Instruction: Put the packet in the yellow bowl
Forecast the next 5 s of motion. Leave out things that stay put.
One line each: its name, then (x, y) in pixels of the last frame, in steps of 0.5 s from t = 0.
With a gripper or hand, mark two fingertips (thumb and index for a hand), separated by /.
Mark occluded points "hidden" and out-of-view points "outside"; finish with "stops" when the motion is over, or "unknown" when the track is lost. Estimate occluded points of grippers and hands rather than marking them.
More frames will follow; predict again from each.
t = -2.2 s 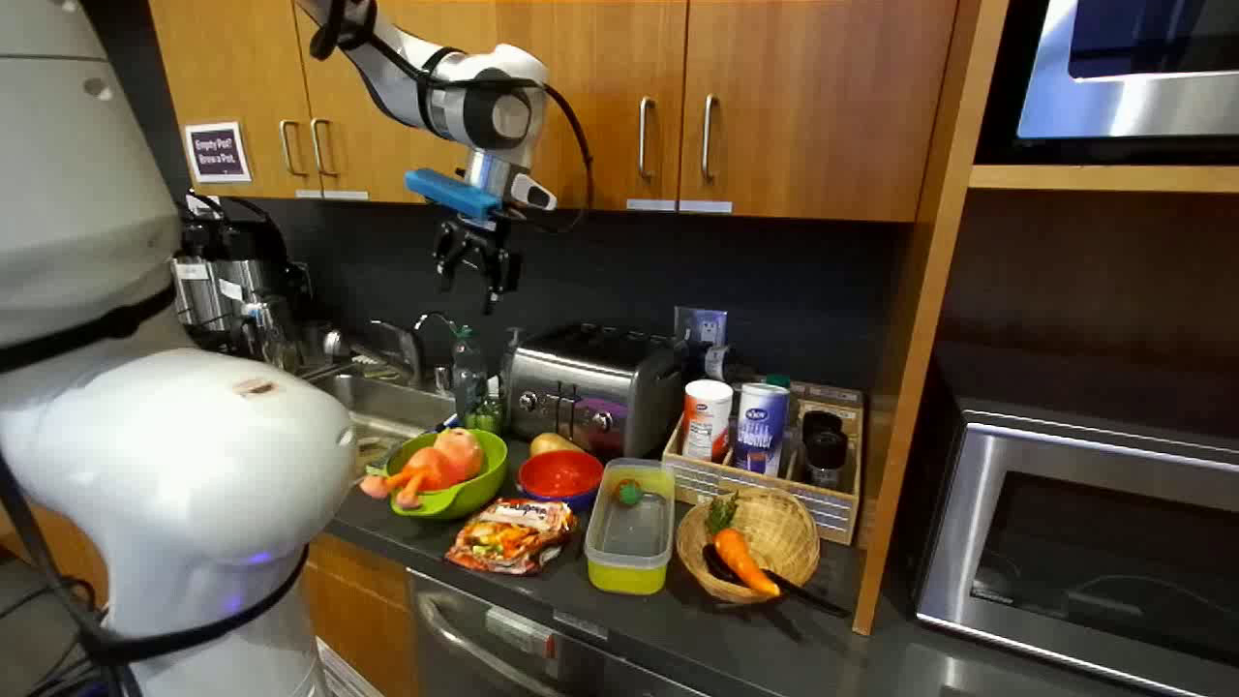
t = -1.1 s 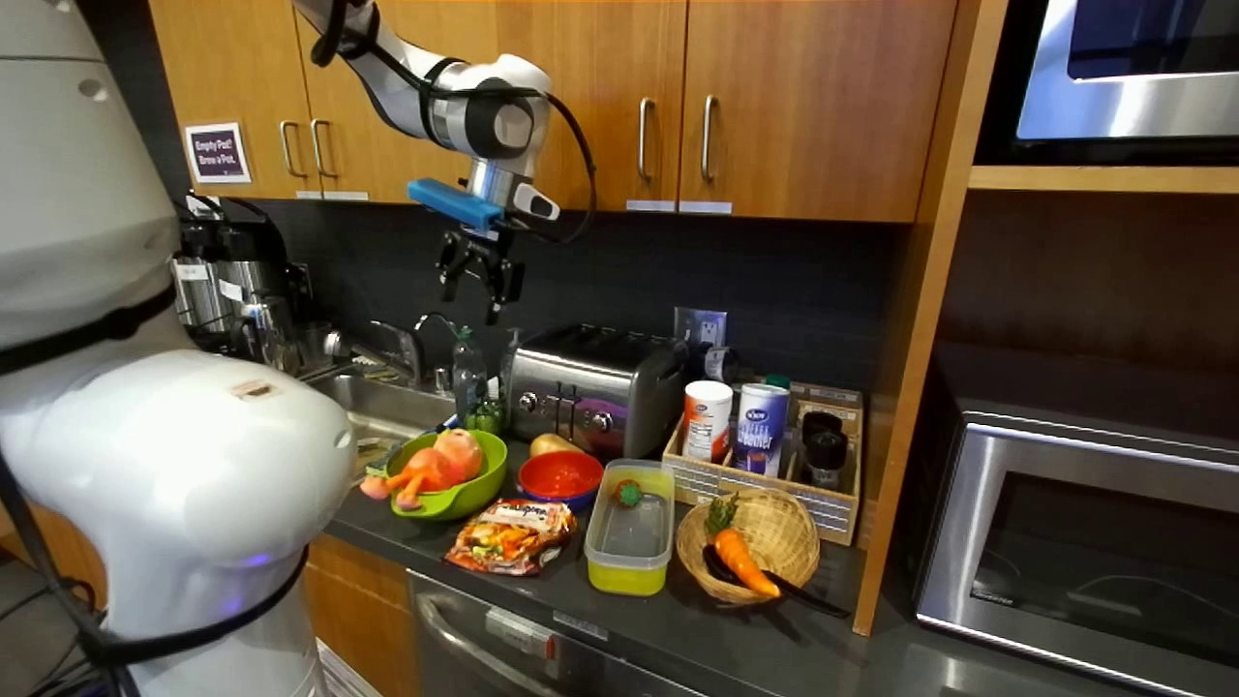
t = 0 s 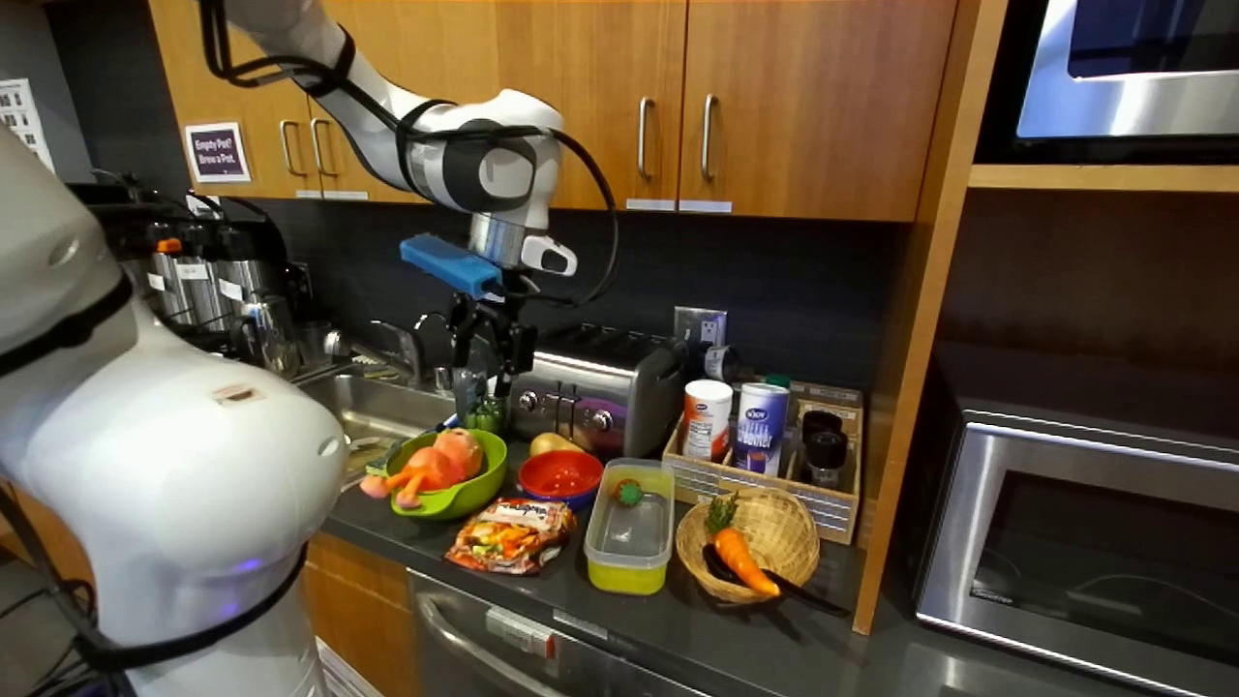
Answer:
gripper: (500, 394)/(461, 367) (503, 420)/(473, 382) (497, 436)/(475, 394) (517, 470)/(506, 426) (513, 503)/(510, 459) (518, 512)/(514, 470) (515, 501)/(510, 459) (510, 489)/(506, 447) (512, 491)/(508, 448) (518, 503)/(515, 459) (518, 526)/(517, 483)

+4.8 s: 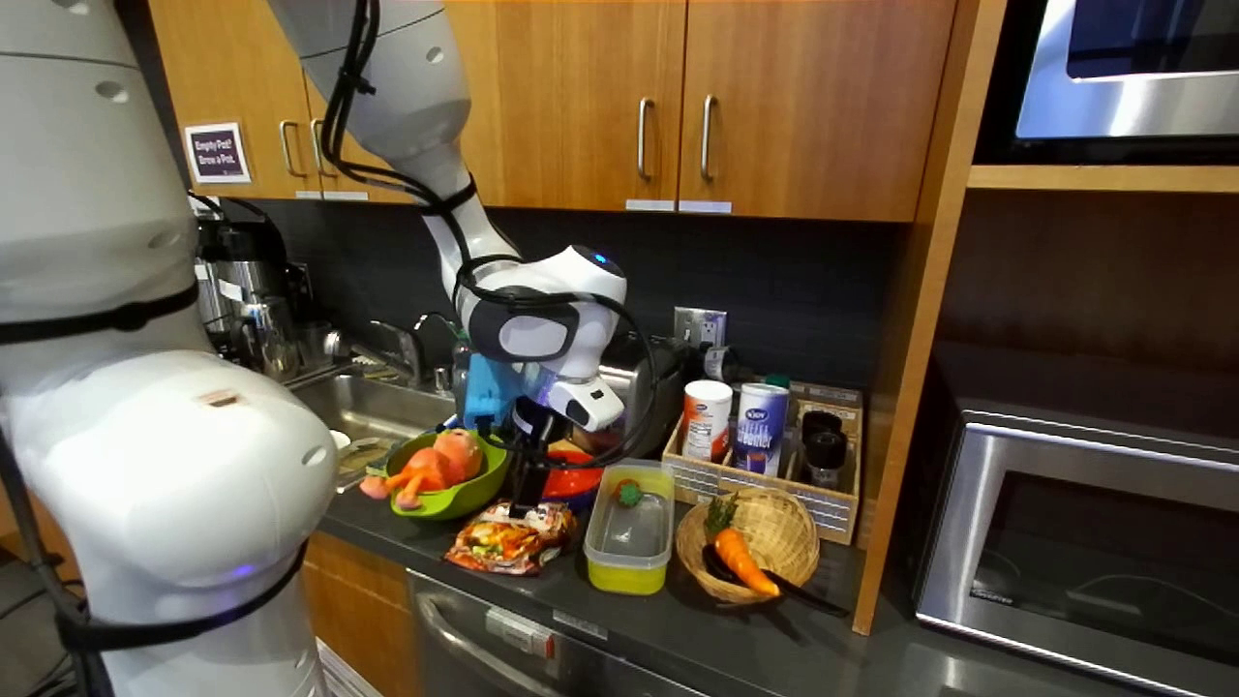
orange snack packet: (511, 536) (510, 537) (509, 538) (514, 538) (521, 536) (524, 536) (527, 536) (530, 535) (530, 525) (529, 510) (529, 482)
gripper: (517, 514)/(515, 471) (525, 549)/(527, 506) (545, 576)/(542, 532) (556, 570)/(548, 538) (558, 549)/(556, 544) (558, 547)/(557, 546) (562, 549)/(562, 548) (560, 545)/(560, 544) (555, 531)/(554, 531) (559, 491)/(558, 491) (549, 455)/(549, 454)

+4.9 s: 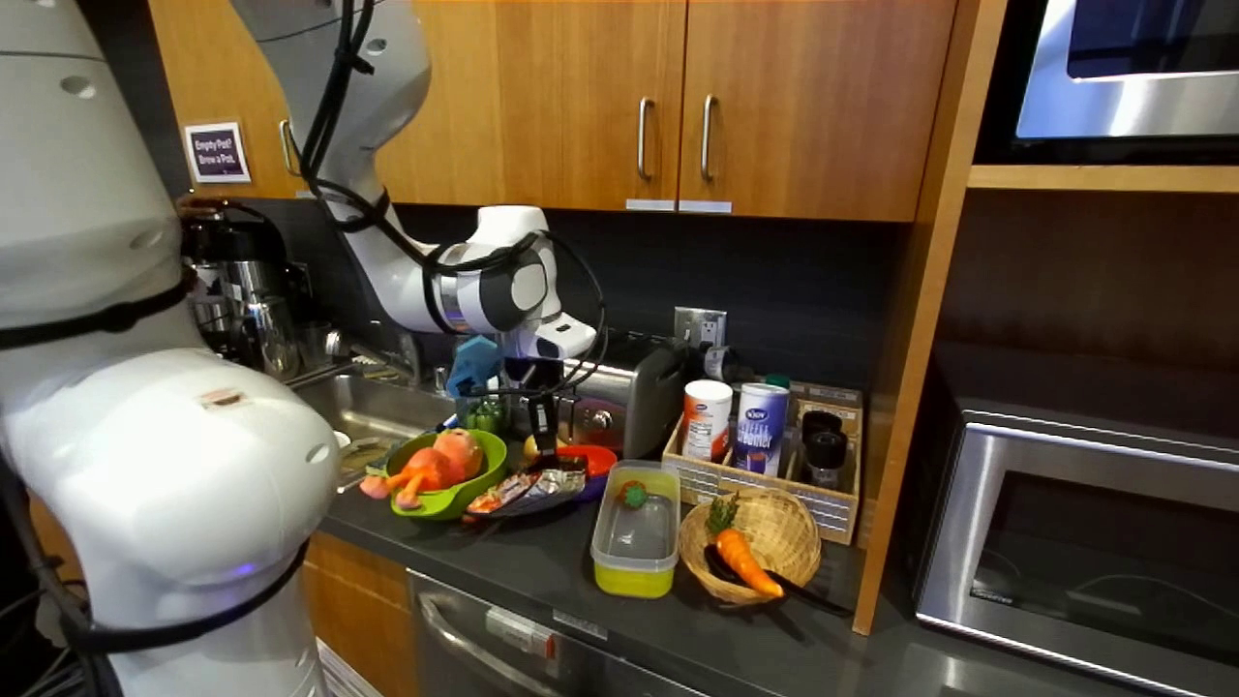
orange snack packet: (529, 490) (530, 461) (536, 400) (547, 358) (581, 359) (597, 393) (603, 429) (610, 464) (618, 476) (628, 476) (637, 480)
human hand: (201, 213)/(219, 205) (174, 195)/(191, 183) (141, 203)/(156, 197) (136, 211)/(153, 205) (136, 213)/(155, 207) (139, 215)/(159, 207) outside outside outside outside outside
gripper: (552, 465)/(552, 464) (543, 424)/(543, 423) (540, 366)/(540, 366) (553, 321)/(553, 321) (591, 319)/(591, 318) (603, 354)/(603, 354) (610, 409)/(610, 408) (622, 437)/(622, 436) (633, 443)/(633, 442) (639, 440)/(638, 439) (648, 436)/(647, 436)

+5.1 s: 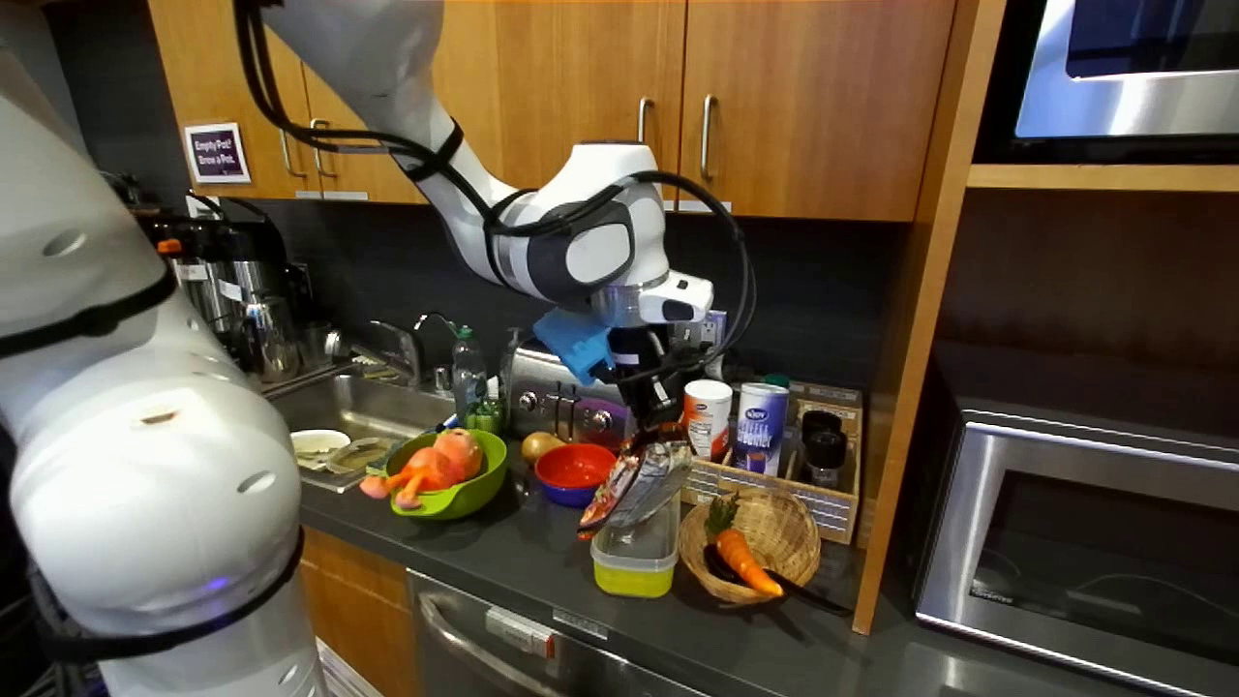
orange snack packet: (639, 482) (643, 500) (648, 495) (649, 493) (648, 499) (647, 510) stops
gripper: (650, 441)/(649, 440) (660, 462)/(659, 462) (666, 453)/(665, 453) (659, 443)/(658, 443) (665, 455)/(664, 455) (667, 469)/(666, 469) (677, 474)/(653, 469) (685, 470)/(636, 458) (635, 483)/(601, 460) (598, 474)/(589, 447) (568, 458)/(577, 425)

